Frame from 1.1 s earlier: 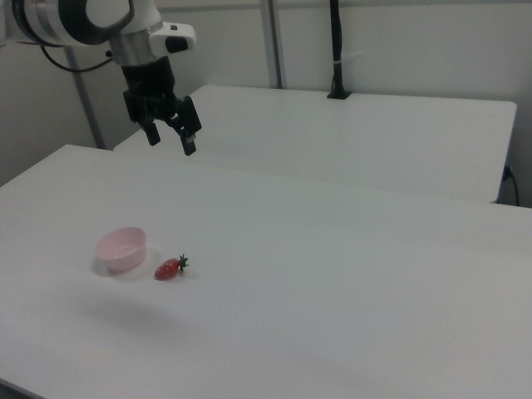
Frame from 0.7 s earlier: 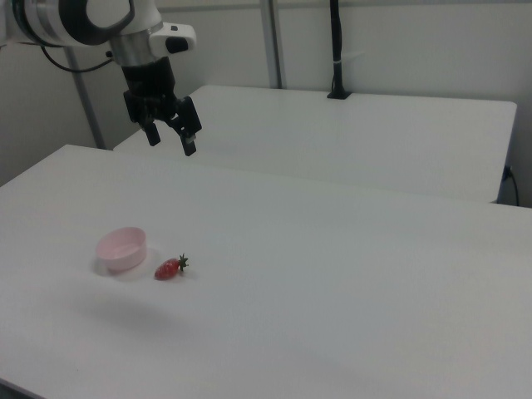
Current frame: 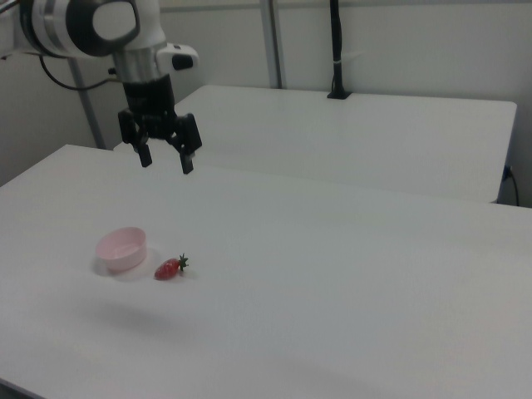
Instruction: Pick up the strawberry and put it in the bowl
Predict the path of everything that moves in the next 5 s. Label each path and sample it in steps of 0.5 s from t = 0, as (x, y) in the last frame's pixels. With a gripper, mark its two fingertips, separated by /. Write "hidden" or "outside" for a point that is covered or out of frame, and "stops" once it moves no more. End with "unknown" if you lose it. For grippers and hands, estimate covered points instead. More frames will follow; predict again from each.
red strawberry: (170, 268) (170, 268) (170, 268) (170, 268) (161, 260) (145, 245) (129, 231) (117, 233) (110, 248) (118, 248) (126, 247)
gripper: (187, 171)/(150, 165) (191, 236)/(165, 227) (197, 258)/(174, 248) (181, 274)/(170, 254) (169, 281)/(160, 263) (167, 272)/(162, 263) (140, 235)/(134, 227) (122, 239)/(109, 222) (132, 220)/(119, 202) (149, 179)/(135, 163) (168, 155)/(145, 140)

